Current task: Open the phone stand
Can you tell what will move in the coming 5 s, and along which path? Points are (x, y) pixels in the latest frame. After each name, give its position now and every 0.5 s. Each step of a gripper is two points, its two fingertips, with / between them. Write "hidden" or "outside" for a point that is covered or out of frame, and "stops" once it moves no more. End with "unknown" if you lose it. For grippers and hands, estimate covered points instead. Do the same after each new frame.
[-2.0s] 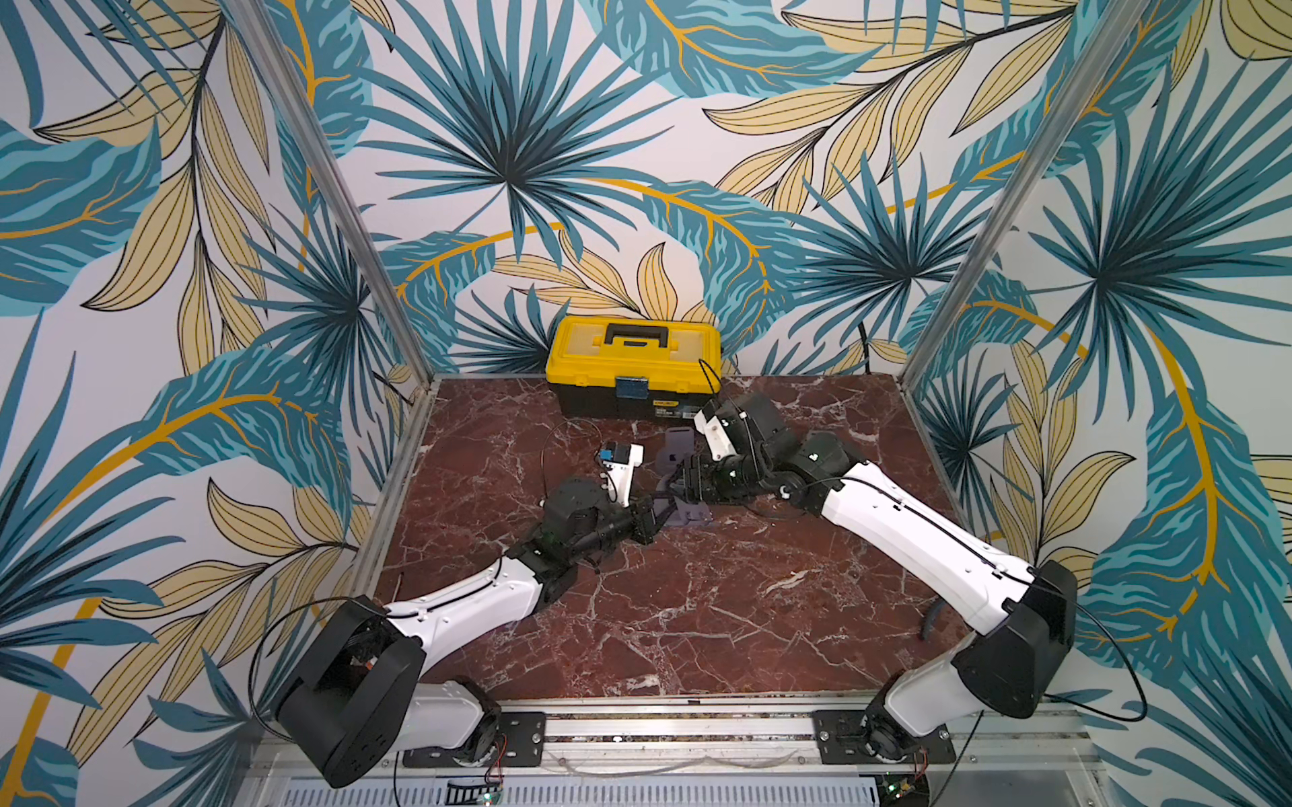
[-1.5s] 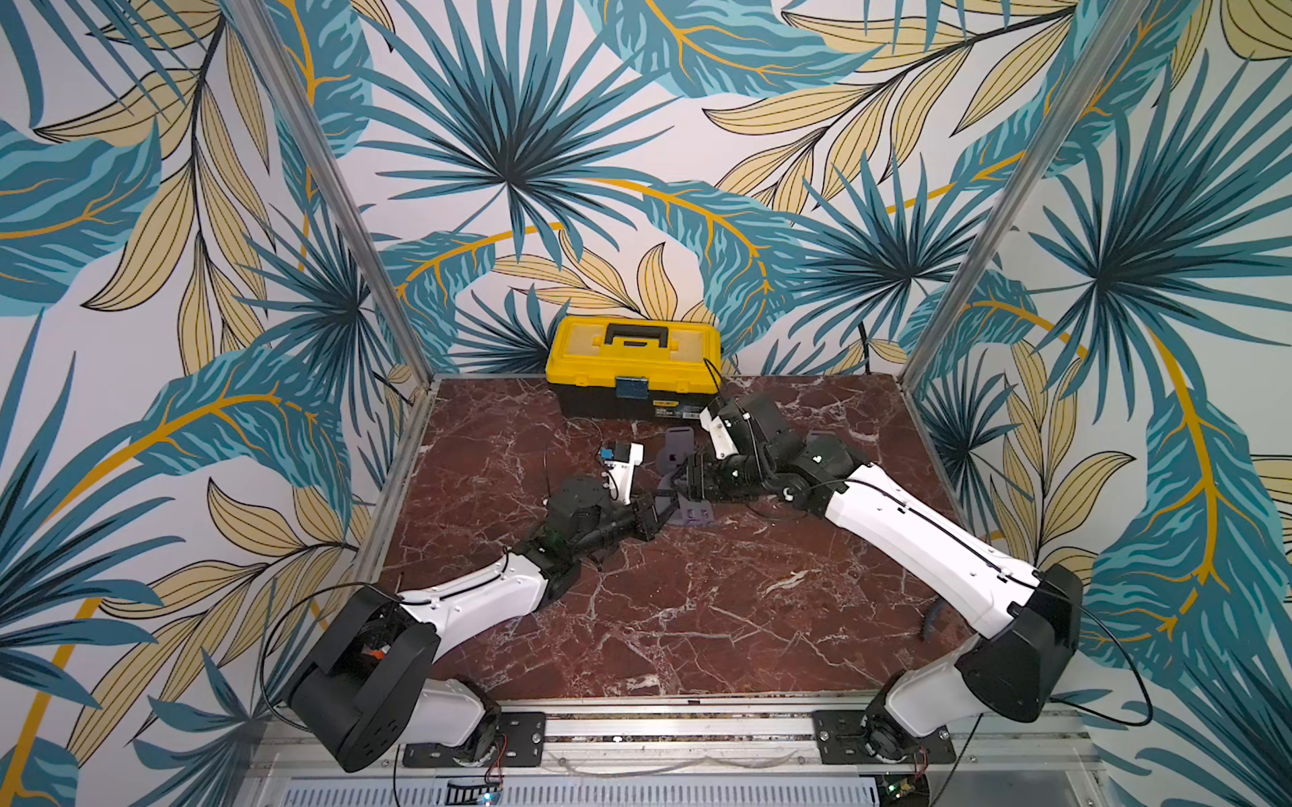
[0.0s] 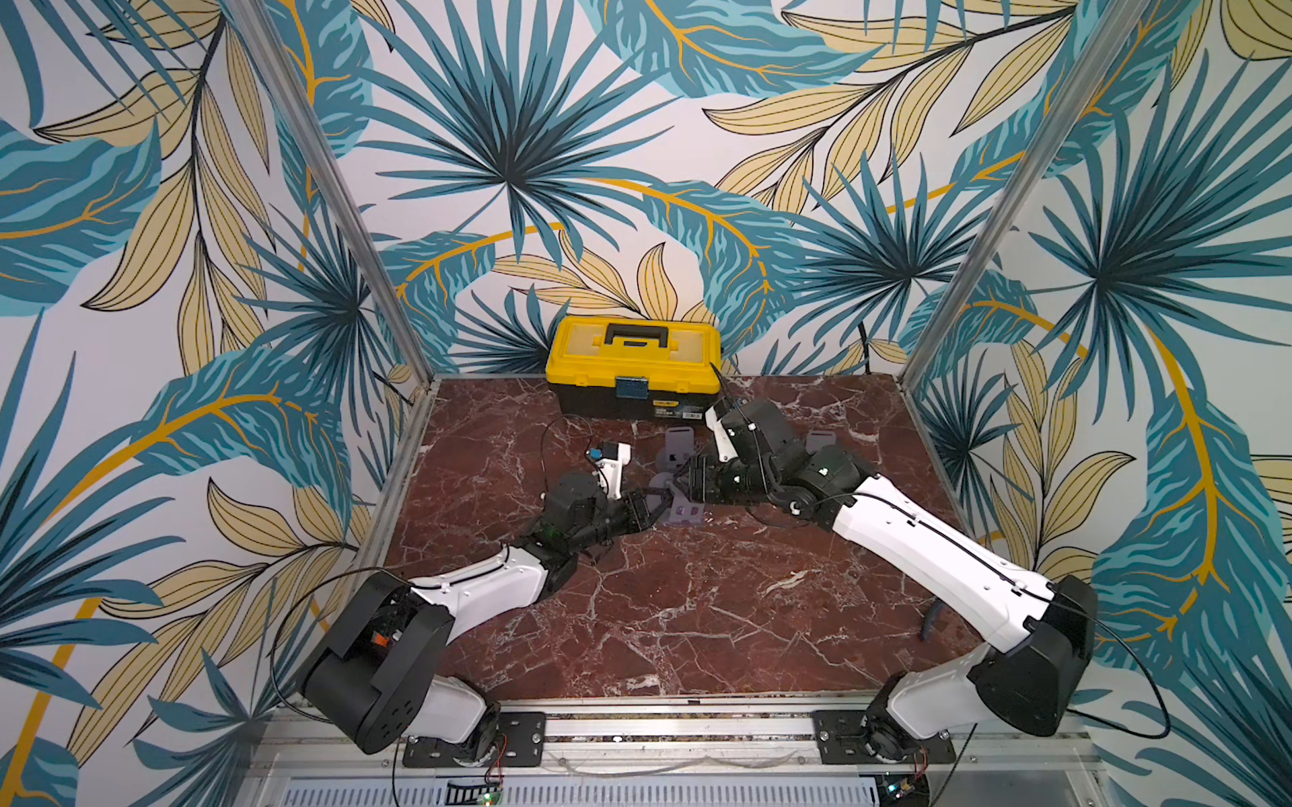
robot's right gripper: (677, 480)/(705, 481) (676, 480)/(705, 481) (676, 481)/(705, 482) (676, 481)/(704, 482) (675, 478)/(712, 480) (674, 476)/(712, 480) (662, 491)/(699, 494) stops

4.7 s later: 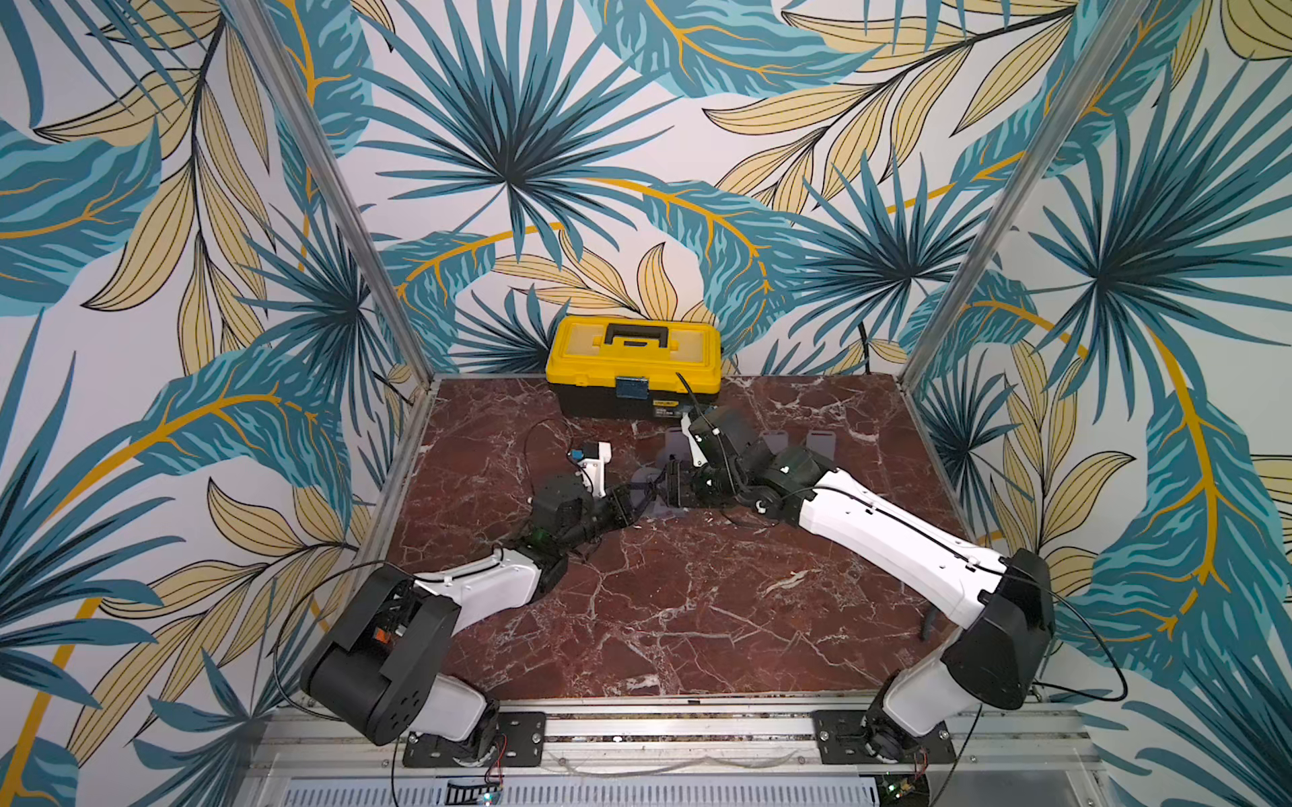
purple-grey folding phone stand: (654, 494) (650, 493) (646, 493) (637, 487) (627, 468) (626, 459) stops
robot's left gripper: (653, 489)/(655, 488) (652, 490)/(653, 489) (641, 493)/(647, 490) (610, 492)/(623, 487) (567, 503)/(584, 496) (553, 519)/(570, 511) stops
robot's right gripper: (656, 486)/(685, 487) (654, 487)/(683, 487) (647, 490)/(676, 489) (631, 481)/(660, 480) (618, 458)/(648, 457) (616, 451)/(644, 449) stops

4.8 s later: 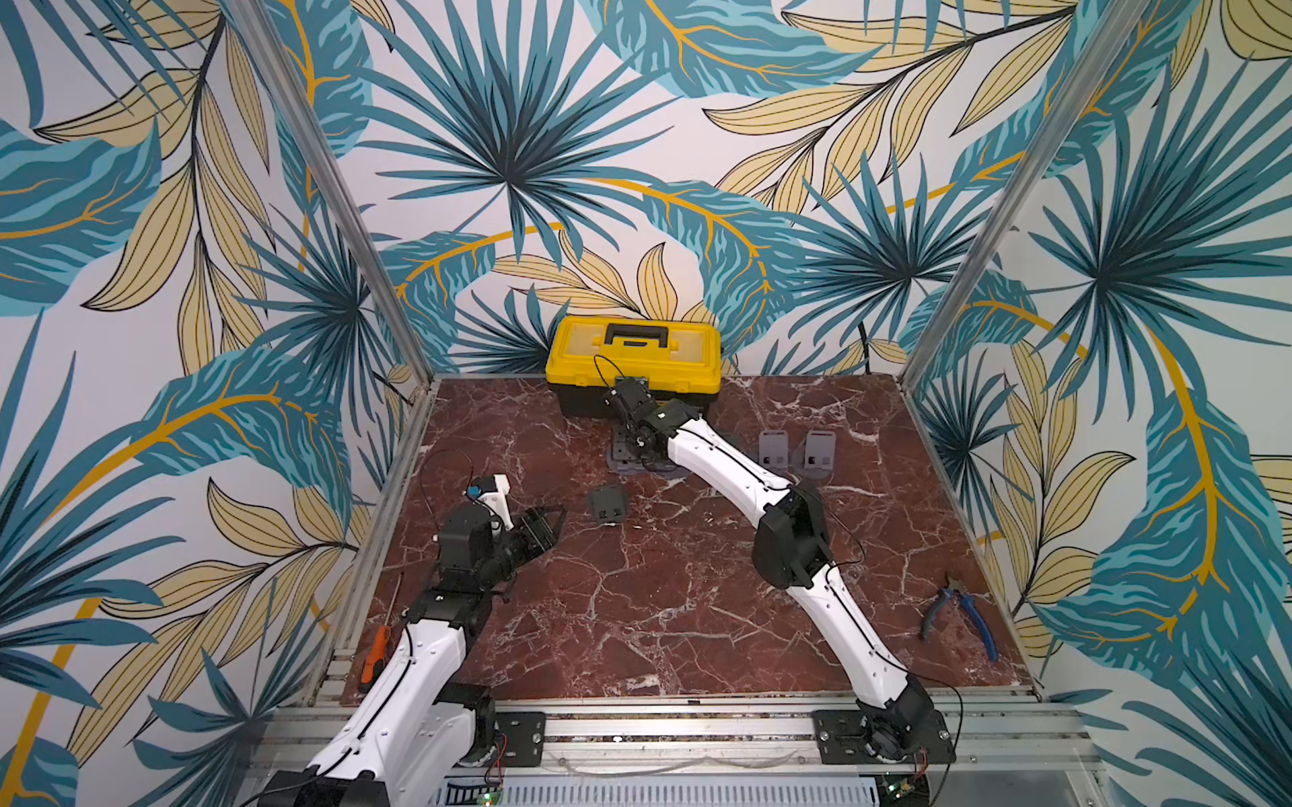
robot's right gripper: (618, 448)/(644, 448) (616, 448)/(643, 448) (614, 459)/(642, 460) (618, 457)/(643, 458) (620, 453)/(649, 454) (616, 452)/(648, 454) (621, 436)/(655, 437) (624, 421)/(661, 420) (614, 446)/(652, 444) stops

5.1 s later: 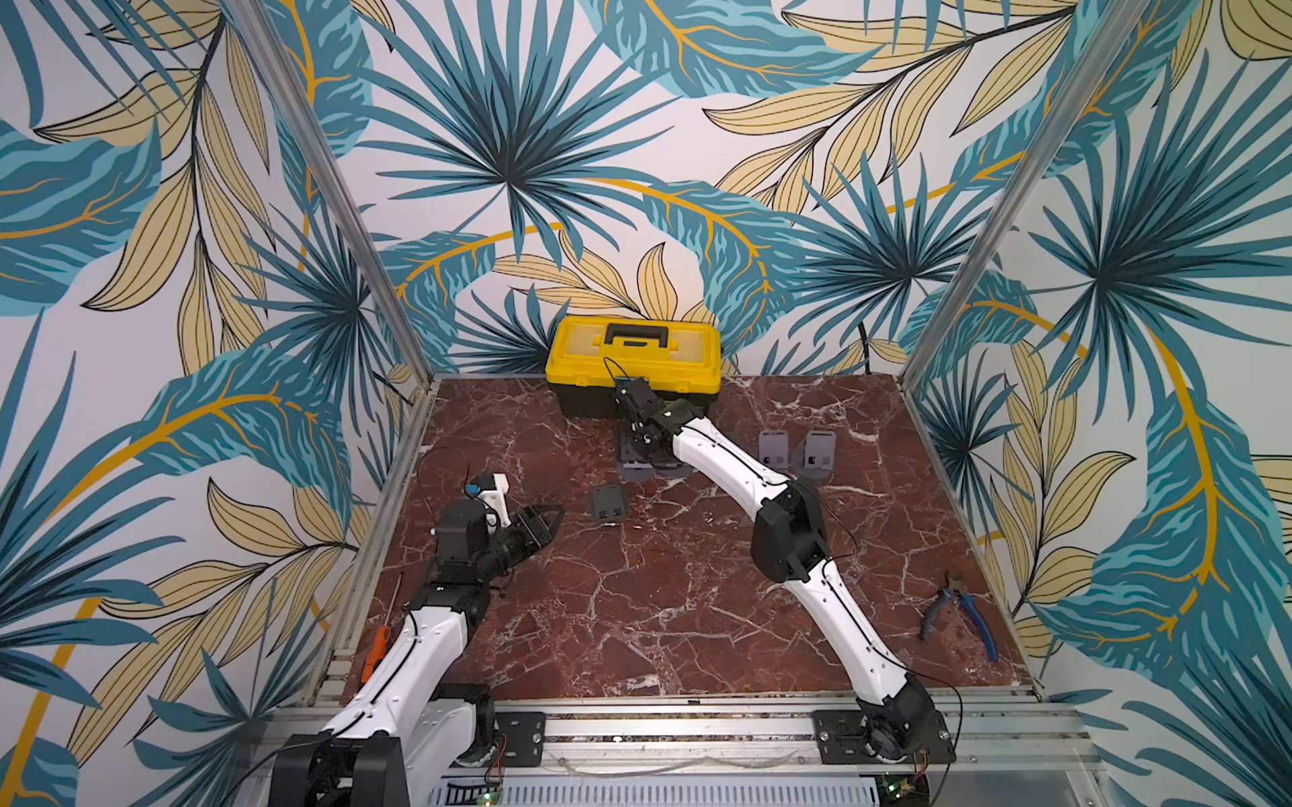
purple-grey folding phone stand: (636, 462) (636, 462) (632, 453) (626, 462) (624, 470) (624, 470) (626, 468) (620, 469) stops
robot's left gripper: (548, 518)/(562, 509) (550, 518)/(563, 508) (573, 496)/(586, 489) (604, 486)/(617, 480) (612, 475)/(623, 471) (610, 472)/(622, 468) (602, 484)/(617, 479) (607, 476)/(620, 470) stops
robot's right gripper: (621, 451)/(651, 451) (622, 450)/(647, 450) (620, 437)/(647, 438) (619, 445)/(645, 446) (615, 451)/(641, 450) (617, 451)/(644, 449) (616, 451)/(643, 448) (608, 452)/(635, 449) (603, 452)/(630, 449) (595, 453)/(632, 447) (605, 442)/(637, 438)

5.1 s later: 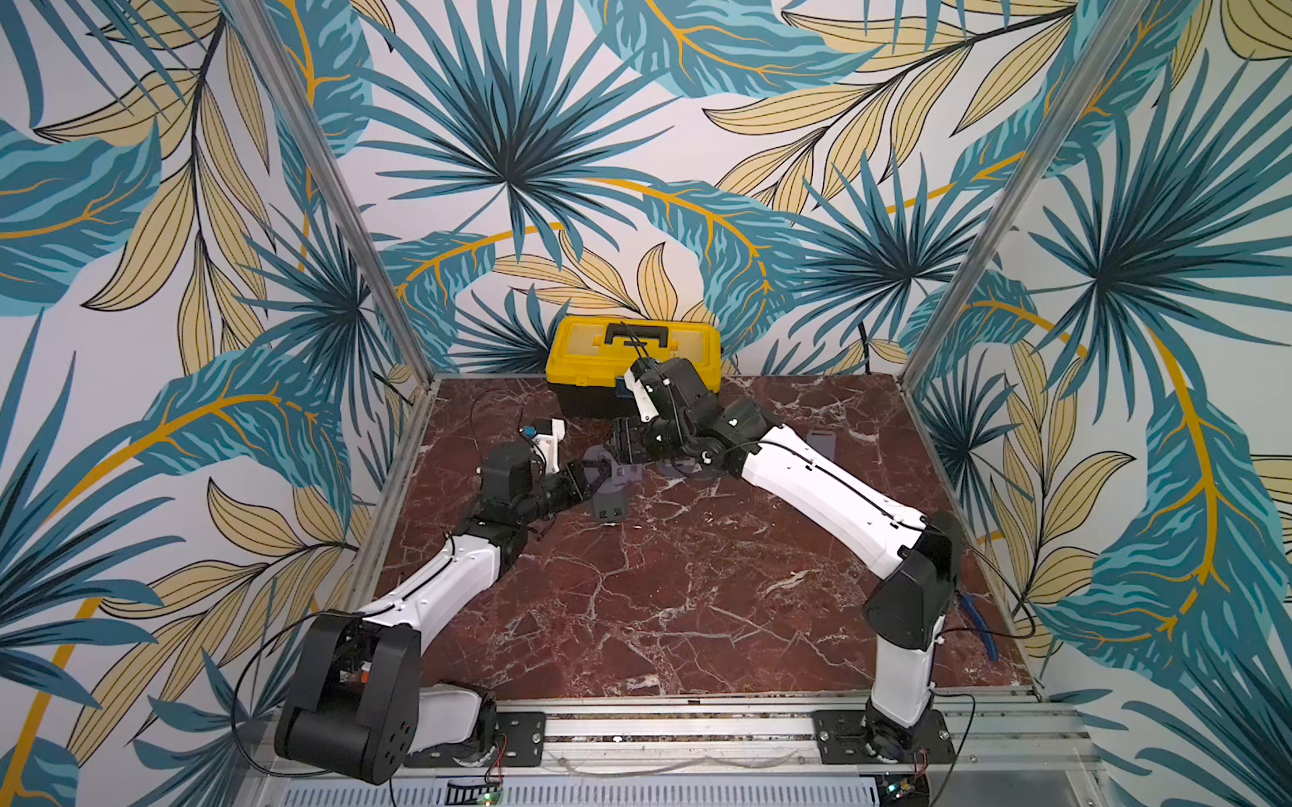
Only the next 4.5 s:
robot's left gripper: (609, 467)/(610, 467) (610, 468)/(612, 467) (612, 474)/(613, 473) (607, 479)/(608, 478) (601, 479)/(601, 477) (593, 472)/(594, 470) (599, 470)/(600, 468) (599, 471)/(600, 469) (594, 476)/(600, 465) (579, 500)/(589, 486)
robot's right gripper: (606, 442)/(636, 438) (608, 446)/(637, 441) (613, 449)/(642, 445) (610, 455)/(640, 452) (604, 455)/(643, 450) (590, 445)/(637, 434) (585, 471)/(630, 457) (591, 466)/(620, 458) (591, 459)/(620, 452) (611, 457)/(639, 452)

